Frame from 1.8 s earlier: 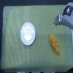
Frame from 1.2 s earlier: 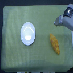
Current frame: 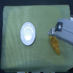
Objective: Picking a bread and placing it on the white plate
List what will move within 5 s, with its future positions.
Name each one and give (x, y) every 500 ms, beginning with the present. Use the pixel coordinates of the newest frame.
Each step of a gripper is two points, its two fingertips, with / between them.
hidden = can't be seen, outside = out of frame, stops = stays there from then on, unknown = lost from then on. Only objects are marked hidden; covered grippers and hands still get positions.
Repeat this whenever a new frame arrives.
golden bread loaf: (55, 44) (55, 44) (55, 44) (55, 44) (55, 44) (55, 43) (55, 41) (55, 40) (54, 38) (46, 33) (39, 28)
gray robot gripper: (50, 36)/(59, 37) (50, 38)/(58, 39) (50, 40)/(58, 41) (50, 41)/(58, 41) (50, 41)/(57, 41) (51, 40)/(57, 40) (51, 39)/(56, 39) (52, 38)/(56, 38) (51, 35)/(56, 36) (43, 30)/(48, 30) (35, 24)/(40, 25)

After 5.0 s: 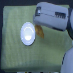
golden bread loaf: (39, 28) (32, 29) (27, 30) (27, 31) (27, 31) (28, 30) stops
gray robot gripper: (35, 24)/(40, 25) (29, 26)/(34, 26) (24, 27)/(29, 27) (23, 27)/(28, 28) (22, 27)/(29, 28) (22, 27)/(30, 28) (23, 25)/(31, 26) (24, 22)/(34, 23) (28, 19)/(37, 20) (38, 22)/(47, 23) (48, 24)/(58, 25)

